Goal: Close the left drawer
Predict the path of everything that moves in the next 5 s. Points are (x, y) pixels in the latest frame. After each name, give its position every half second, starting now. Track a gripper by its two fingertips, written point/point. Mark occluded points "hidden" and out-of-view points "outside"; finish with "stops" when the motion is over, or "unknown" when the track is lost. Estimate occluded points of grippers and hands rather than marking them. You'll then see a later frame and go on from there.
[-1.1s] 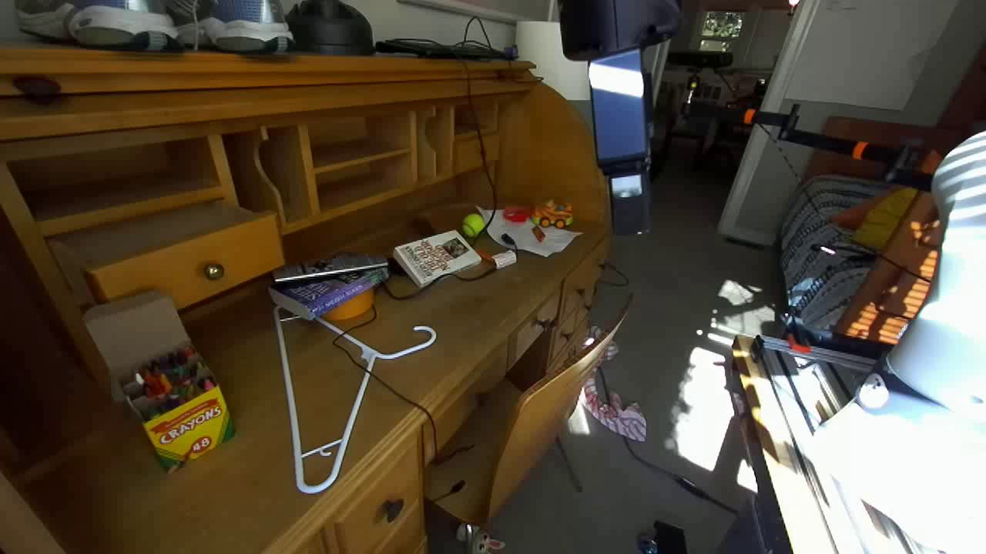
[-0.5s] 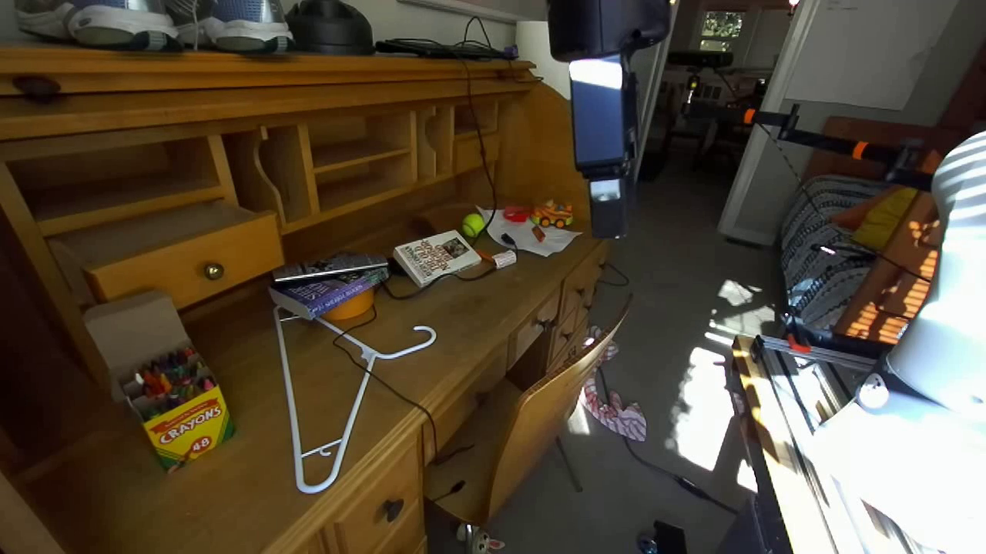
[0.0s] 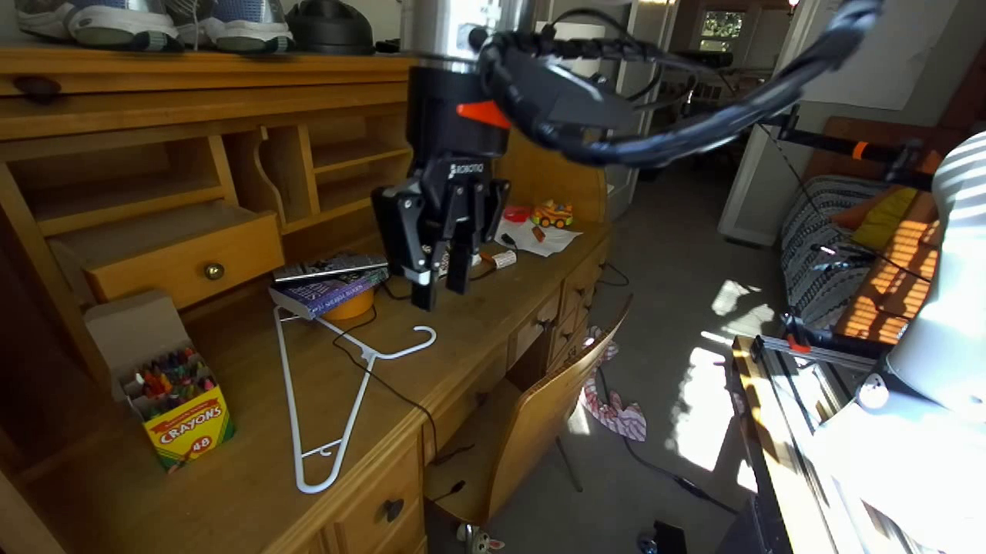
small wooden drawer with brass knob: (169, 251) (169, 251) (169, 251) (169, 251) (169, 251) (169, 251) (164, 251) (160, 251) (156, 250) (152, 249) (148, 248)
gripper: (459, 289)/(427, 305) (341, 288)/(340, 288) (285, 253)/(284, 253) (269, 251)/(269, 251) (242, 254)/(242, 254) (211, 258)/(210, 258) (187, 254)/(186, 254) (186, 254)/(185, 254) (186, 253)/(185, 254) (203, 207)/(202, 207) (206, 212)/(205, 213)

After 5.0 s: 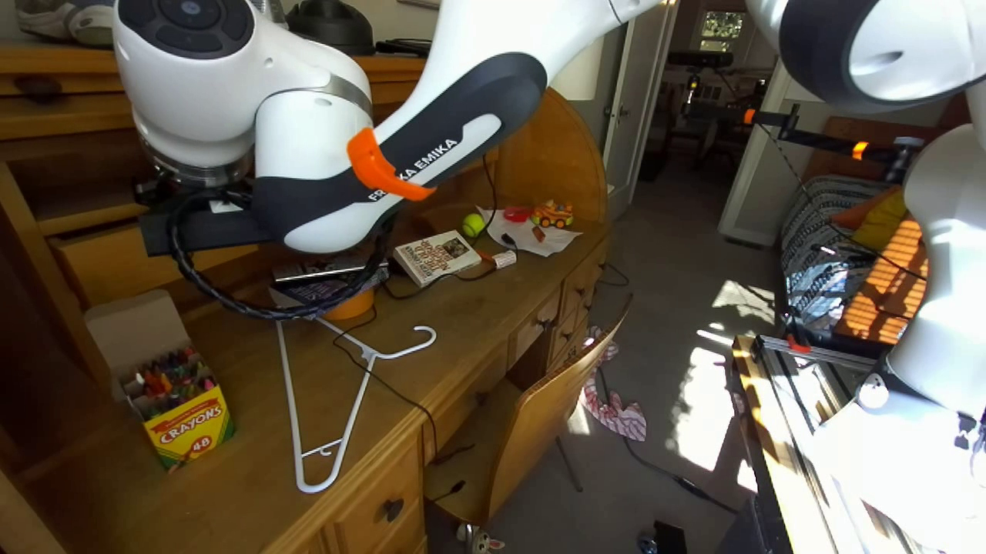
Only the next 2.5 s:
gripper: (206, 212)/(205, 213) (200, 213)/(199, 213) (192, 209)/(191, 209) (192, 209)/(191, 209) (206, 235)/(205, 235) (298, 188)/(278, 198)

